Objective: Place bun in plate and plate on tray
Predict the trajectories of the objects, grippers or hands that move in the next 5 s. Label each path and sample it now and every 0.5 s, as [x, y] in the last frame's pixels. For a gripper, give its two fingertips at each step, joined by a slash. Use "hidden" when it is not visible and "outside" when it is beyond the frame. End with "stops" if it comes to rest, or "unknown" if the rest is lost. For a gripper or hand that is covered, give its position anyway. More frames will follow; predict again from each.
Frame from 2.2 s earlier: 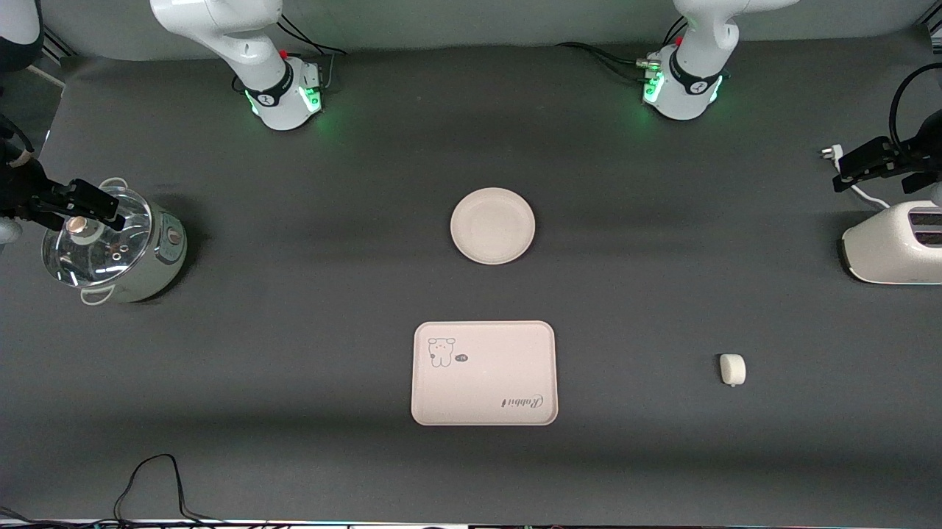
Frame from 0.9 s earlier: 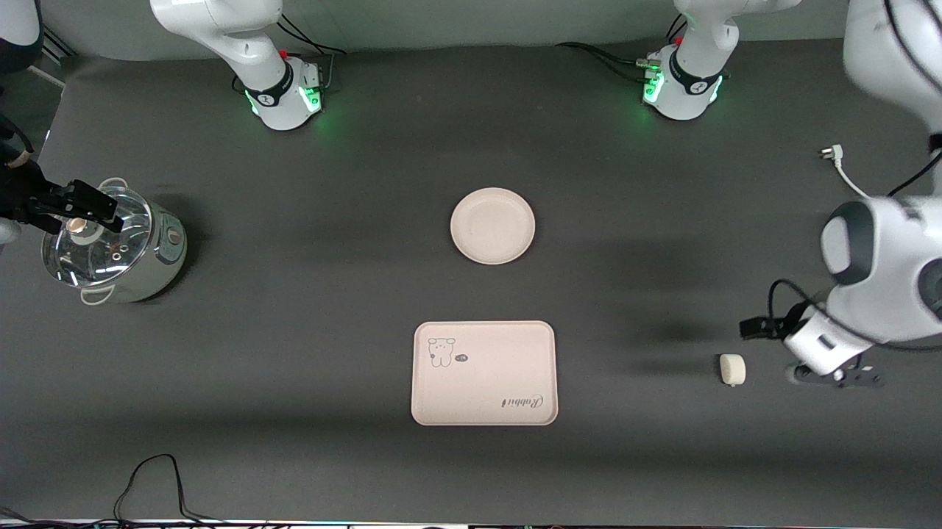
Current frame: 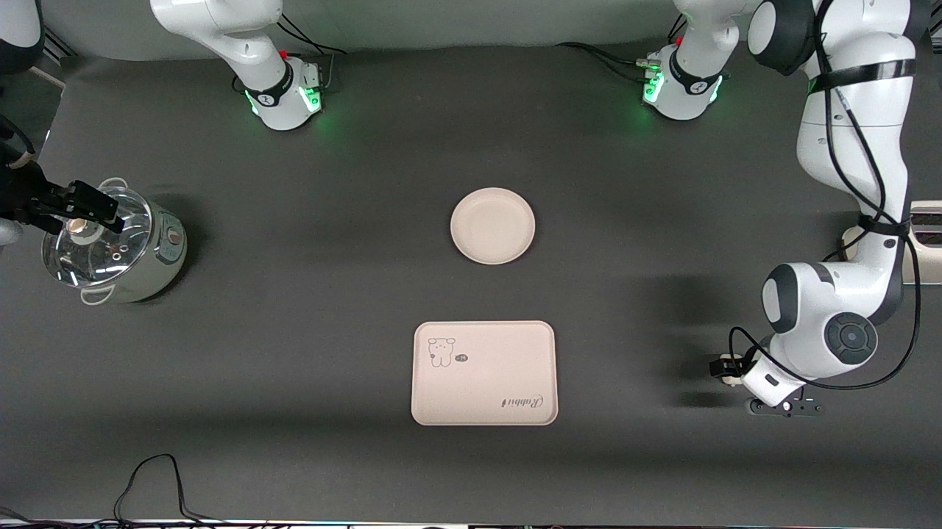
small white bun: [733, 369] [731, 367] [709, 351] hidden hidden hidden hidden hidden hidden hidden [487, 242]
robot's left gripper: [717, 373]/[756, 374] [728, 374]/[738, 374] [700, 344]/[704, 345] [547, 255]/[552, 255] [487, 227]/[491, 227] [479, 227]/[482, 227] [473, 234]/[494, 234] [466, 234]/[503, 234] [466, 239]/[503, 238] [466, 243]/[504, 243] [536, 272]/[581, 276]

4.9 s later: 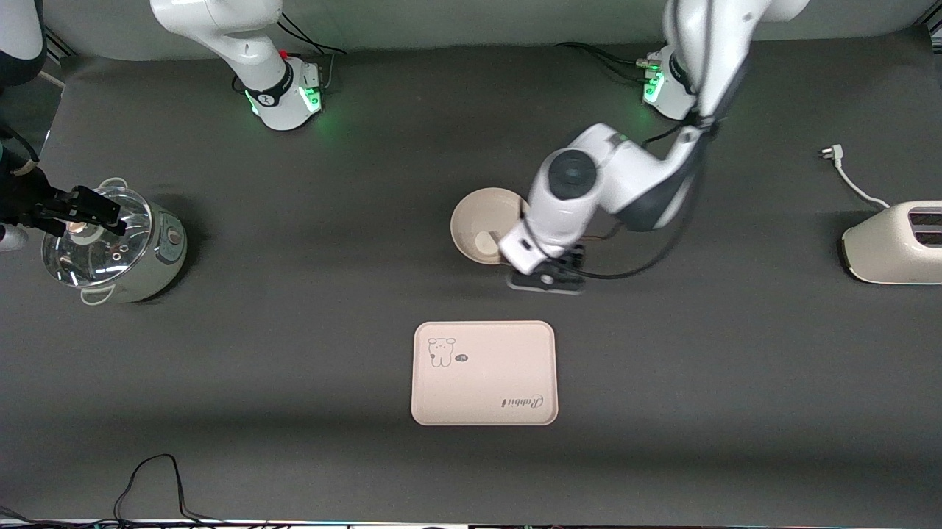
small white bun: [487, 242] [487, 242] [487, 242] [487, 242] [487, 242] [487, 242] [487, 242] [487, 242] [490, 244] [485, 236] [478, 226]
round beige plate: [493, 225] [493, 225] [493, 225] [493, 225] [493, 225] [493, 225] [493, 225] [493, 225] [496, 227] [491, 219] [483, 207]
robot's left gripper: [513, 266]/[556, 270] [664, 277]/[718, 273] [814, 234]/[880, 234] [827, 226]/[894, 227] [820, 222]/[886, 224] [813, 226]/[878, 228] [806, 230]/[868, 232] stops
robot's right gripper: [66, 231]/[122, 230] [162, 225]/[214, 216] [305, 193]/[357, 188] [387, 180]/[437, 176] [409, 206]/[451, 204] [424, 219]/[461, 216] [433, 227]/[468, 225] [447, 229]/[464, 228] [454, 227]/[455, 227] [446, 226]/[447, 226] [434, 193]/[436, 192]

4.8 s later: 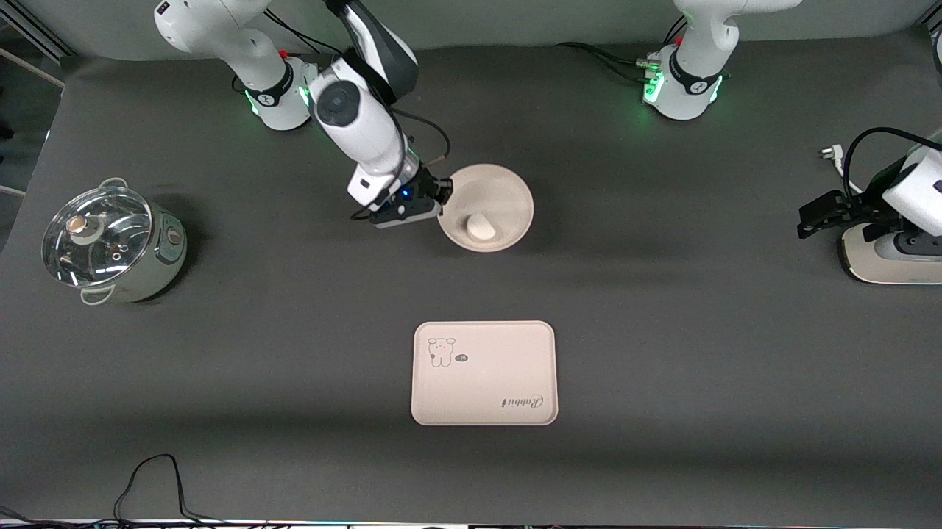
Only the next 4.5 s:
small white bun: [481, 226] [474, 225] [480, 319] [484, 383] stops
round beige plate: [486, 207] [480, 206] [489, 297] [493, 360] stops
robot's left gripper: [802, 233]/[863, 236] [802, 233]/[863, 236] [803, 233]/[864, 236] [803, 233]/[864, 236] [803, 233]/[864, 236] [803, 233]/[864, 236] [803, 234]/[863, 237] [800, 243]/[861, 246] [796, 254]/[856, 258] [804, 233]/[865, 236]
robot's right gripper: [438, 214]/[439, 214] [430, 207]/[431, 206] [440, 309]/[442, 309] [441, 365]/[442, 365] [444, 366]/[445, 366] [441, 362]/[449, 363] [411, 362]/[447, 365] [320, 321]/[367, 325] [143, 228]/[200, 225] [62, 228]/[120, 226]

